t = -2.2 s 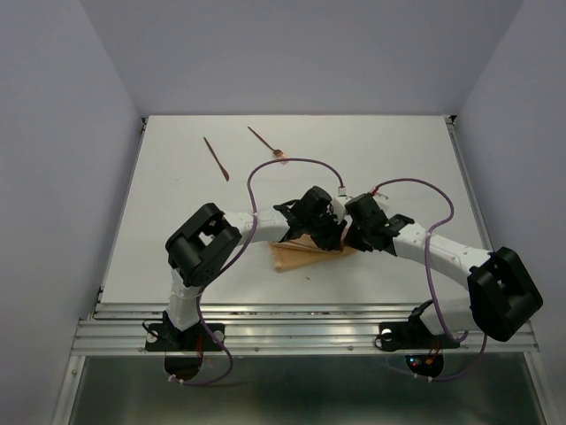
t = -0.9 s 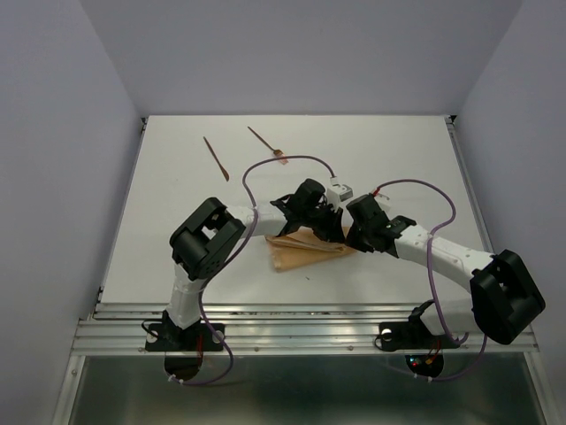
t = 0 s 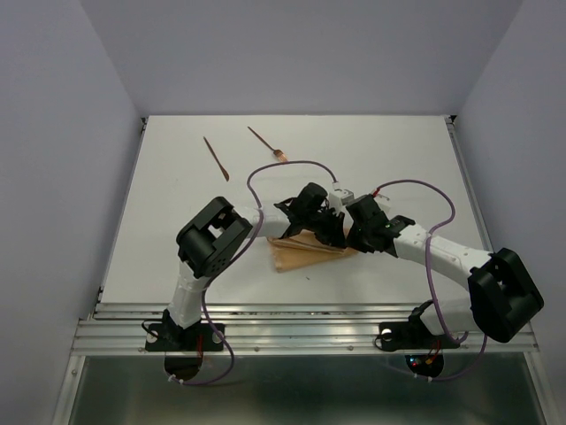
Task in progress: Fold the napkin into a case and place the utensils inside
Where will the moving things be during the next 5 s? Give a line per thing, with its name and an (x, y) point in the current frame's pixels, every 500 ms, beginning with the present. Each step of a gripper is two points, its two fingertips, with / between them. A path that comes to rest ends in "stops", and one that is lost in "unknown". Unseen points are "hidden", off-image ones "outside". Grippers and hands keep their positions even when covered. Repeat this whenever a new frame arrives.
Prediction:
tan cloth napkin: (310, 249) (309, 248) (309, 248) (309, 248) (306, 243) (304, 238) (302, 233) stops
left gripper: (347, 247)/(342, 249) (346, 236)/(342, 238) (342, 247)/(339, 249) (342, 248)/(339, 250) (320, 238)/(316, 241) (298, 227)/(293, 231) (276, 217)/(271, 222) (287, 194)/(279, 230) (306, 213)/(288, 247) (311, 226)/(288, 255) (311, 231)/(287, 258)
right gripper: (345, 243)/(348, 246) (344, 242)/(347, 245) (343, 242)/(346, 245) (342, 243)/(345, 248) (335, 231)/(338, 235) (328, 218)/(332, 221) (321, 205)/(325, 208) (325, 209)/(343, 218) (321, 239)/(339, 250) (317, 243)/(334, 255) (315, 243)/(330, 254)

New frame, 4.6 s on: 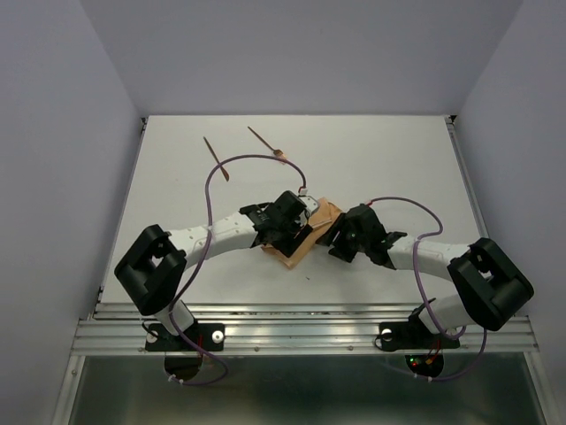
left gripper: (311, 228)/(288, 257) (311, 231)/(287, 259) (304, 237)/(287, 254) (300, 246)/(291, 257) (303, 253)/(297, 259) (306, 254)/(302, 259) (307, 255)/(302, 260) (309, 256)/(304, 260) (311, 255)/(306, 259) (310, 259)/(305, 263) (309, 263)/(304, 266)
right gripper: (317, 243)/(333, 255) (315, 243)/(329, 254) (311, 243)/(320, 251) (310, 246)/(314, 250) (310, 248)/(313, 251) (314, 246)/(319, 252) (315, 242)/(326, 254) (315, 241)/(325, 253) (315, 242)/(320, 251) (312, 243)/(317, 250) (309, 245)/(313, 250)

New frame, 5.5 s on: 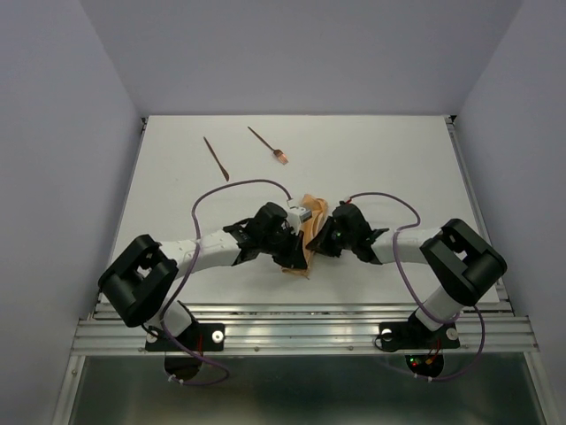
left gripper: (308, 267)/(303, 269) (308, 269)/(305, 271) (309, 270)/(305, 272) (305, 257)/(301, 260) (301, 252)/(298, 256) (300, 264)/(297, 266) (299, 267)/(296, 269) (304, 246)/(300, 249) (312, 231)/(308, 234) (319, 230)/(315, 232) (319, 231)/(316, 233)
right gripper: (306, 246)/(310, 250) (306, 249)/(312, 253) (307, 253)/(311, 258) (306, 256)/(310, 259) (305, 257)/(309, 261) (303, 260)/(308, 264) (302, 262)/(308, 266) (306, 259)/(315, 264) (318, 245)/(329, 251) (331, 229)/(342, 235) (327, 226)/(335, 230)

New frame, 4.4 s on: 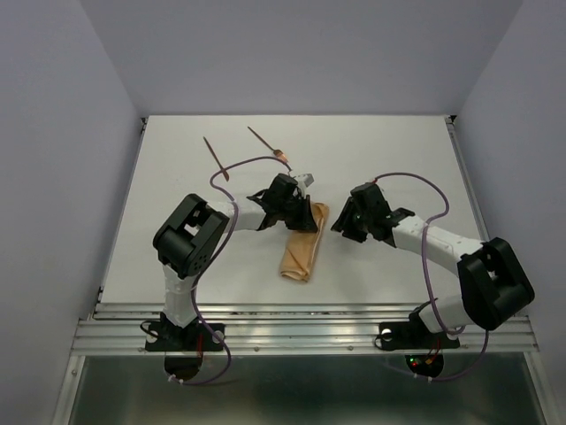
tan cloth napkin: (304, 242) (306, 241) (307, 240) (308, 239) (309, 239) (310, 240) (310, 240) (309, 239) (309, 239) (312, 241) (316, 243)
left gripper: (318, 229)/(315, 232) (319, 231)/(316, 233) (320, 232)/(316, 234) (319, 232)/(316, 234) (319, 220)/(316, 223) (319, 208)/(316, 210) (313, 212)/(310, 215) (307, 217)/(303, 219) (301, 221)/(297, 224) (308, 220)/(304, 223) (315, 219)/(311, 221)
right gripper: (332, 229)/(343, 236) (328, 226)/(336, 231) (324, 223)/(330, 227) (323, 221)/(327, 223) (324, 212)/(327, 215) (324, 202)/(327, 205) (321, 207)/(324, 210) (318, 212)/(321, 215) (315, 217)/(318, 220) (325, 223)/(328, 227) (334, 229)/(337, 234)

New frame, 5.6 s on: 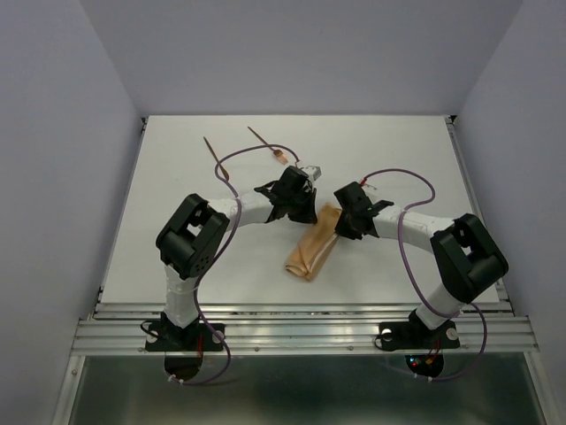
tan cloth napkin: (316, 243) (315, 241) (314, 241) (314, 241) (314, 241) (315, 240) (315, 239) (318, 235) (319, 234) stops
left gripper: (317, 221)/(314, 224) (323, 226)/(319, 228) (325, 228)/(322, 230) (323, 224)/(319, 227) (318, 228)/(314, 231) (319, 237)/(316, 239) (317, 240)/(313, 242) (316, 253)/(312, 255) (314, 255)/(311, 258) (309, 267)/(305, 269) (310, 267)/(307, 269)

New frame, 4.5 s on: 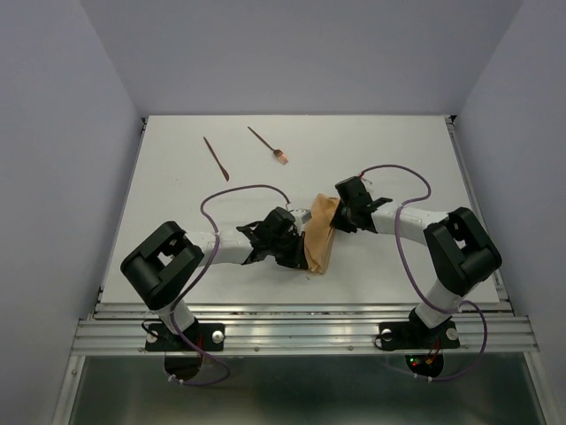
tan cloth napkin: (320, 234) (322, 232) (322, 230) (318, 228) (316, 228) (316, 228) (317, 226) (320, 226) (333, 230) (345, 234) (354, 239)
left gripper: (309, 267)/(305, 270) (310, 267)/(307, 269) (310, 259)/(306, 262) (312, 243)/(308, 245) (321, 230)/(316, 233) (338, 239)/(333, 244) (340, 243)/(335, 247) (340, 243)/(335, 246) (346, 238)/(341, 241) (351, 233)/(347, 236) (356, 233)/(352, 236)
right gripper: (331, 224)/(334, 228) (325, 231)/(341, 240) (324, 247)/(332, 253) (316, 243)/(327, 252) (339, 232)/(356, 243) (367, 231)/(383, 241) (372, 232)/(387, 241) (372, 232)/(387, 241) (375, 227)/(390, 237) (378, 222)/(393, 233) (379, 219)/(394, 230)

